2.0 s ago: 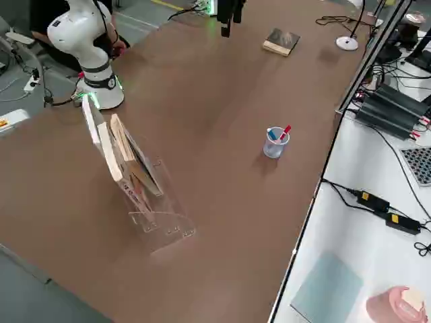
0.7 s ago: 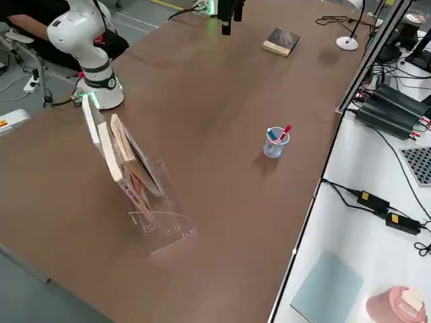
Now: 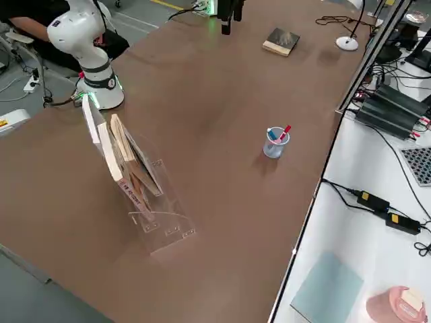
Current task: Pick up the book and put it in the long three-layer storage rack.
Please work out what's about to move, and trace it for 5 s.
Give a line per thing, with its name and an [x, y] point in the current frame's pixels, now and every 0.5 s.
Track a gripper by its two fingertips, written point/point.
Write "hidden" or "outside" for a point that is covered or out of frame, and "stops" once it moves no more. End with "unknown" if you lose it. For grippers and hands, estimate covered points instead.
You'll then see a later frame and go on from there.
left gripper: [226, 34]/[237, 21] [226, 34]/[237, 21] [226, 34]/[237, 20] [225, 34]/[236, 20] [224, 34]/[235, 21] [223, 35]/[233, 21] [218, 37]/[228, 22] stops
right gripper: outside outside outside [300, 17]/[302, 25] [298, 21]/[300, 29] [297, 24]/[297, 32] [295, 27]/[295, 35] [294, 29]/[294, 37] stops

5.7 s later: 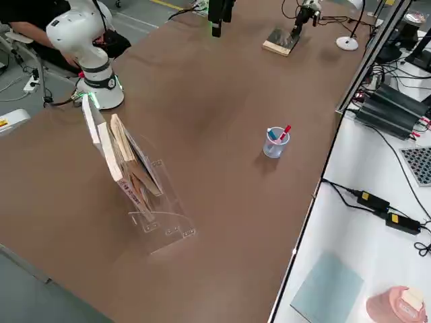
dark-covered paperback book: [281, 42] [281, 42] [281, 42] [280, 42] [281, 42] [282, 40] [287, 32] [294, 21] [295, 14] [293, 9] [292, 5]
left gripper: [216, 36]/[227, 22] [217, 36]/[228, 22] [218, 35]/[229, 21] [220, 34]/[230, 19] [222, 33]/[231, 19] [225, 32]/[233, 18] [226, 33]/[235, 18] [226, 33]/[235, 19] [226, 34]/[235, 19] stops
right gripper: [292, 32]/[292, 40] [291, 33]/[292, 40] [291, 33]/[292, 39] [290, 34]/[292, 39] [291, 33]/[293, 38] [294, 30]/[295, 34] [299, 23]/[301, 27] [307, 13]/[308, 17] outside outside outside

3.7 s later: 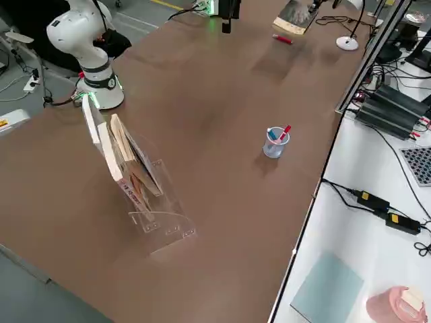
dark-covered paperback book: [296, 17] [295, 12] [293, 7] [291, 3] [285, 5] [280, 7] [274, 12] [268, 18] [262, 23] [259, 26] [257, 28]
left gripper: [226, 33]/[235, 19] [226, 35]/[235, 20] [225, 36]/[235, 21] [225, 38]/[236, 22] [225, 38]/[236, 22] [224, 38]/[236, 22] [224, 42]/[236, 25] [227, 52]/[238, 34] [235, 67]/[247, 46] [243, 66]/[250, 52] [249, 55]/[249, 54]
right gripper: [310, 9]/[311, 13] outside outside outside outside outside [290, 6]/[292, 9] [285, 11]/[287, 15] [278, 18]/[280, 22] [275, 21]/[277, 25] [273, 21]/[275, 25]

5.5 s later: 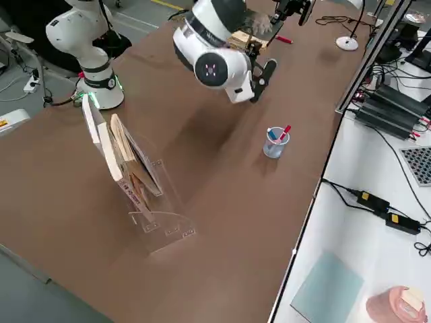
left gripper: [255, 44]/[248, 57] [254, 45]/[247, 57] [254, 46]/[247, 58] [252, 46]/[246, 57] [250, 46]/[245, 56] [251, 43]/[245, 54] [251, 40]/[246, 52] [251, 38]/[246, 50] [248, 38]/[244, 47] [245, 38]/[243, 46] [244, 40]/[242, 46]

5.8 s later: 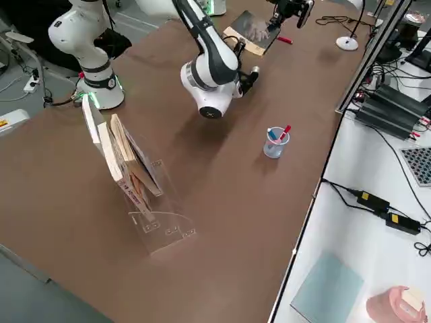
dark-covered paperback book: [251, 33] [244, 46] [237, 59] [227, 71] [216, 82] [204, 93] [195, 103] [185, 113] [176, 123] [170, 131] [163, 139]
left gripper: [242, 42]/[240, 46] [240, 48]/[237, 52] [237, 55]/[234, 58] [229, 64]/[226, 67] [218, 76]/[214, 78] [206, 87]/[202, 89] [197, 97]/[193, 99] [187, 106]/[183, 108] [178, 116]/[174, 118] [172, 124]/[167, 126] [165, 132]/[161, 134]
right gripper: [269, 22]/[270, 31] [278, 19]/[278, 30] [286, 15]/[285, 29] [291, 12]/[292, 24] [294, 10]/[298, 18] [298, 8]/[304, 11] outside outside outside outside outside

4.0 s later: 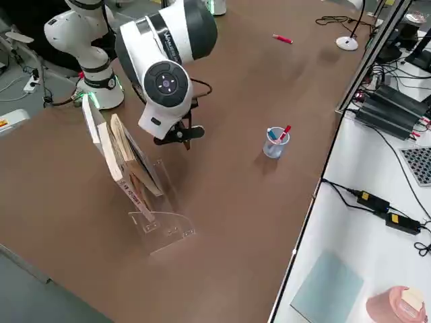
dark-covered paperback book: [176, 123] [170, 131] [163, 139] [158, 147] [156, 151] [155, 156] [156, 161] [155, 163] [154, 166] stops
left gripper: [178, 116]/[174, 118] [172, 124]/[167, 126] [165, 132]/[161, 134] [160, 140]/[156, 142] [158, 144]/[154, 146] [157, 149]/[152, 151] [157, 154]/[153, 156] [157, 157]/[153, 159] [156, 160]/[152, 162] [159, 160]/[151, 163] [162, 160]/[150, 165]

